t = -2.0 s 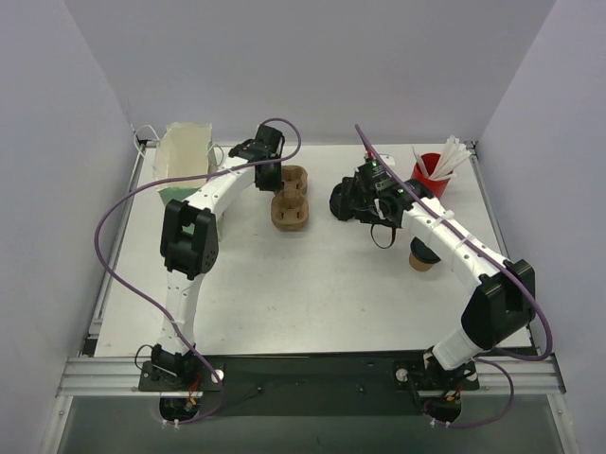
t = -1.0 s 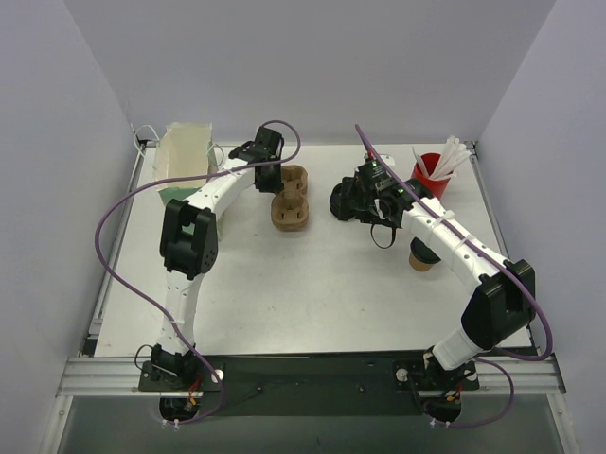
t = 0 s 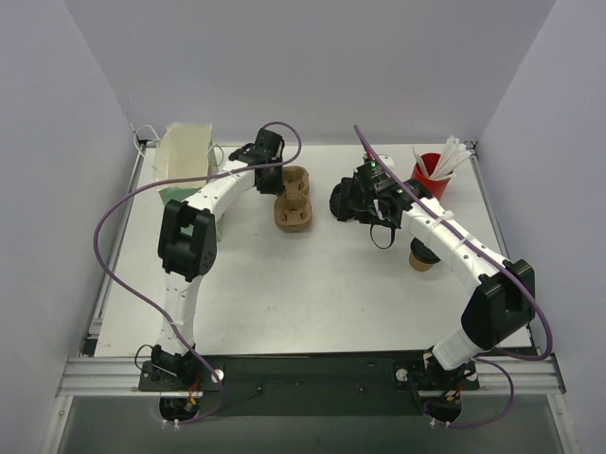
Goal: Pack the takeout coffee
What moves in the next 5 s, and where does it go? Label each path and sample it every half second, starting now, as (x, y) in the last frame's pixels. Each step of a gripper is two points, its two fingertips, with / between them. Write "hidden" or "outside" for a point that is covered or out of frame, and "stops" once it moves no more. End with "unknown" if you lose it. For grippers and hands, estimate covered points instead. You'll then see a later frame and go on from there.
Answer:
robot's left gripper: (275, 192)/(281, 192) (277, 194)/(283, 194) (277, 195)/(283, 195) (277, 195)/(281, 194) (278, 194)/(281, 194) (280, 193)/(280, 193) (282, 184)/(282, 184) (276, 179)/(284, 178) (277, 191)/(284, 191) stops
robot's right gripper: (341, 217)/(373, 221) (340, 218)/(372, 222) (339, 218)/(372, 222) (339, 218)/(372, 222) (339, 218)/(372, 222) (339, 218)/(372, 222) (338, 212)/(370, 216) (334, 205)/(367, 209) stops

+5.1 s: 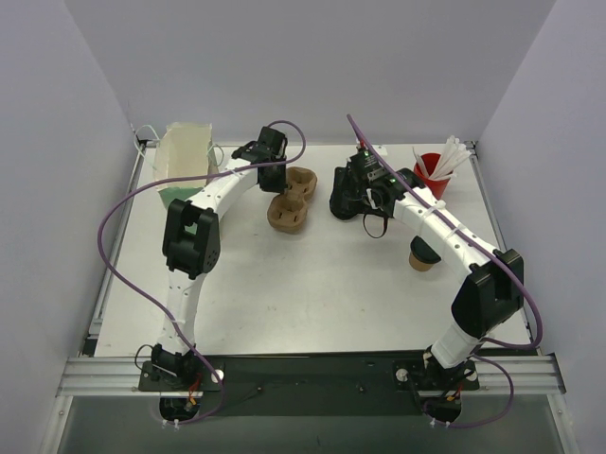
robot's right gripper: (335, 207)/(367, 210) (335, 208)/(367, 212) (335, 208)/(367, 212) (334, 209)/(366, 212) (333, 210)/(365, 213) (332, 211)/(364, 213) (332, 211)/(364, 213) (332, 211)/(364, 213) (332, 211)/(364, 213) (332, 211)/(364, 214) (312, 201)/(339, 204)

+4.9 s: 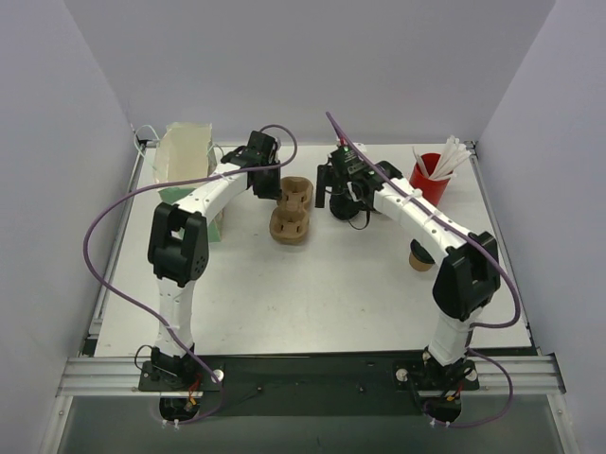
robot's left gripper: (276, 198)/(281, 197) (265, 185)/(271, 184) (258, 183)/(264, 182) stops
robot's right gripper: (319, 205)/(349, 208) (302, 203)/(314, 205) (297, 201)/(303, 202) (297, 203)/(301, 203) stops

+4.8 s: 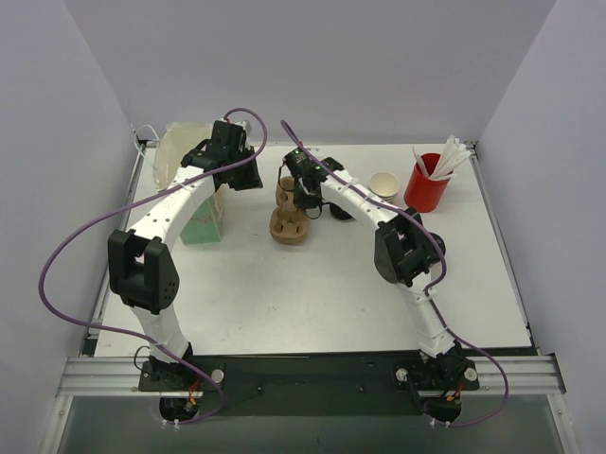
robot's left gripper: (256, 186)/(261, 185) (257, 189)/(264, 187) (264, 211)/(271, 210) (267, 213)/(275, 213) stops

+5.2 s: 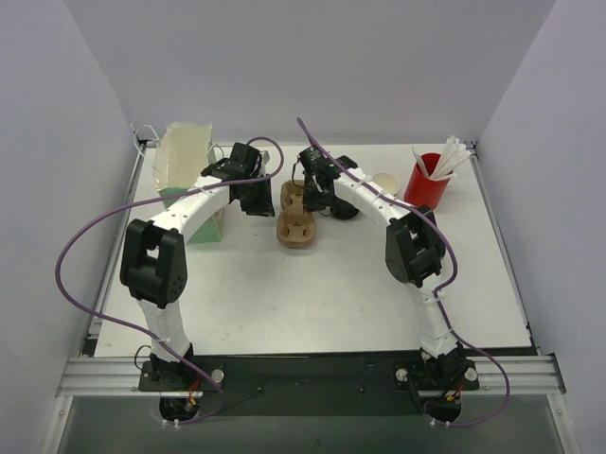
robot's left gripper: (267, 215)/(274, 214) (267, 215)/(274, 214) (267, 215)/(274, 214) (266, 216)/(274, 216) (272, 220)/(280, 219) (276, 225)/(283, 223) (279, 224)/(282, 224) (280, 224)/(282, 224) (279, 224)/(282, 224) (279, 224)/(281, 223) (269, 225)/(281, 223)
robot's right gripper: (305, 210)/(306, 210) (306, 210)/(306, 210) (305, 209)/(305, 209) (306, 202)/(306, 202) (306, 205)/(306, 205) (307, 206)/(307, 206) (305, 207)/(310, 208) (308, 212)/(313, 213) (309, 219)/(313, 220) stops

